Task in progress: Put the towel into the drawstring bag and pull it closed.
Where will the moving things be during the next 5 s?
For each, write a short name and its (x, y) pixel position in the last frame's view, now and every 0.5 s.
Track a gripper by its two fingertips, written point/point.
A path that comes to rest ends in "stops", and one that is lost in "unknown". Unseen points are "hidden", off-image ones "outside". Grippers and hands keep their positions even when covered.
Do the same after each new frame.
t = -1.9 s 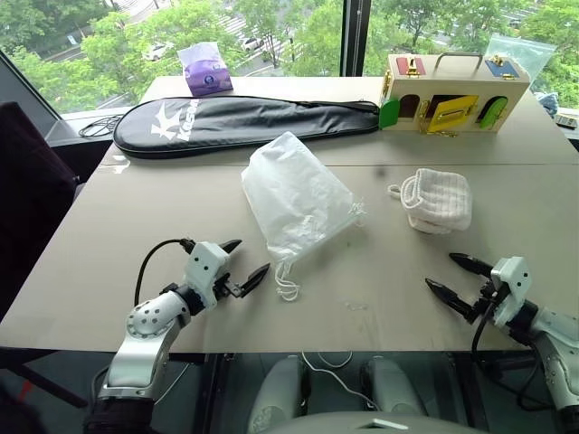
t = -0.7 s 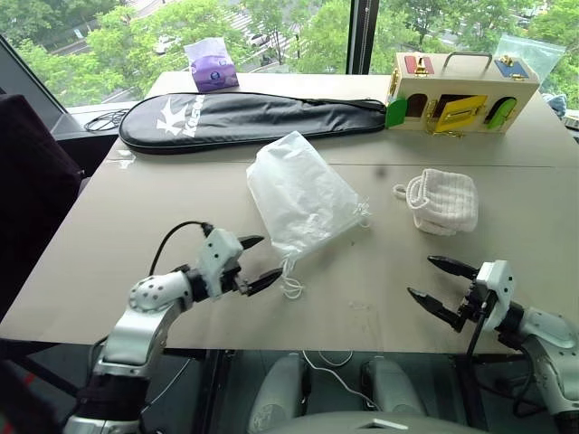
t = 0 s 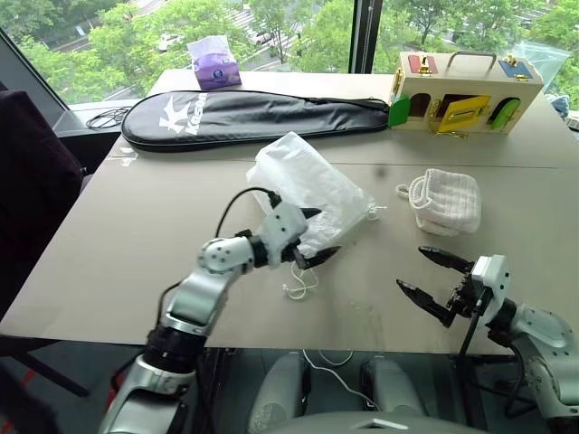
white drawstring bag: (307, 194) (300, 177) (293, 172) (292, 168) (289, 165) (292, 159) (303, 146) (314, 142) (312, 144) (311, 146) (316, 148)
folded cream towel: (445, 201) (445, 201) (445, 201) (445, 201) (445, 201) (444, 200) (441, 199) (440, 198) (424, 196) (404, 197) (387, 212)
left gripper: (321, 211)/(341, 247) (315, 189)/(329, 226) (289, 191)/(306, 224) (283, 188)/(301, 219) (284, 189)/(293, 205) (288, 179)/(291, 183) (295, 149)/(297, 152) (296, 133)/(299, 136) (293, 136)/(296, 139) (293, 138)/(296, 141) (303, 145)/(305, 148)
right gripper: (418, 248)/(396, 280) (422, 250)/(398, 280) (428, 256)/(404, 288) (428, 251)/(404, 282) (429, 248)/(404, 278) (443, 237)/(416, 259) (477, 209)/(447, 216) (458, 204)/(449, 193) (432, 206)/(422, 194) (406, 210)/(399, 200) (390, 228)/(385, 221)

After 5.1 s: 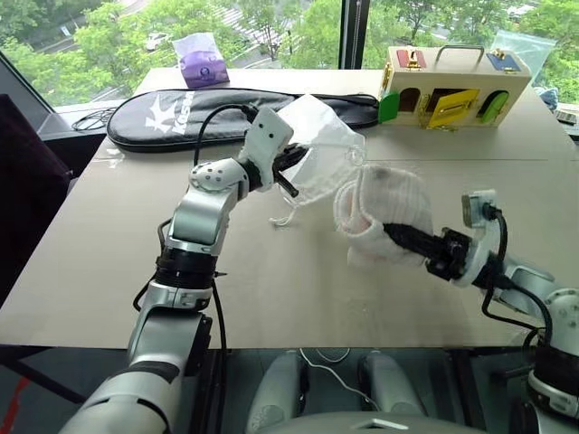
white drawstring bag: (317, 149) (345, 158) (335, 156) (325, 139) (333, 149) (336, 172) (331, 186) (338, 185) stops
folded cream towel: (384, 215) (356, 194) (353, 222) (359, 197) (356, 201) (351, 197) hidden hidden hidden hidden hidden
left gripper: (305, 146)/(308, 150) (324, 164)/(326, 167) (343, 177)/(345, 180) (352, 195)/(355, 198) (367, 171)/(370, 174) (356, 184)/(359, 186) (364, 187)/(366, 190) (364, 178)/(366, 181) stops
right gripper: (387, 232)/(383, 225) (359, 214)/(355, 207) (358, 236)/(353, 230) (360, 203)/(356, 197) (351, 207)/(347, 202) (348, 204)/(346, 199) (340, 195)/(337, 192) (337, 194)/(334, 195) (426, 184)/(399, 192) (410, 184)/(379, 203) (395, 190)/(367, 210)

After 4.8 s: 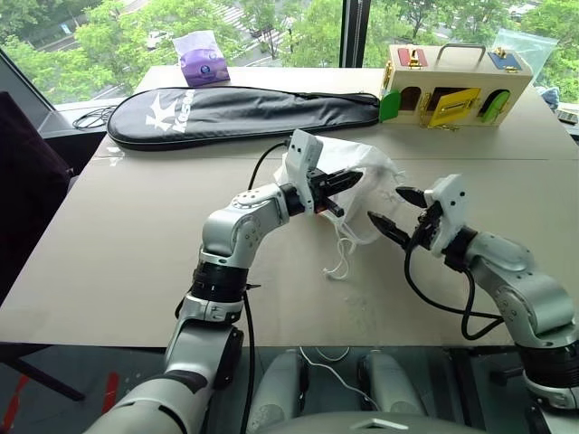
white drawstring bag: (345, 184) (337, 182) (339, 182) (347, 180) (355, 179) (353, 183) (351, 184) (351, 185) (352, 164) (353, 128) (352, 149)
left gripper: (360, 172)/(363, 175) (361, 180)/(364, 183) (360, 181)/(363, 184) (358, 170)/(368, 176) (342, 173)/(361, 187) (326, 232)/(339, 255) (332, 241)/(344, 269) (307, 230)/(313, 240) (235, 162)/(240, 164) (130, 57)/(138, 57) (154, 117)/(160, 117)
right gripper: (395, 189)/(367, 212) (394, 191)/(365, 207) (390, 189)/(377, 196) (412, 177)/(408, 180) (445, 163)/(441, 166) (441, 165)/(436, 168) (445, 165)/(441, 168) (463, 161)/(459, 164) (493, 137)/(489, 140) (532, 101)/(527, 104) (520, 142)/(515, 144)

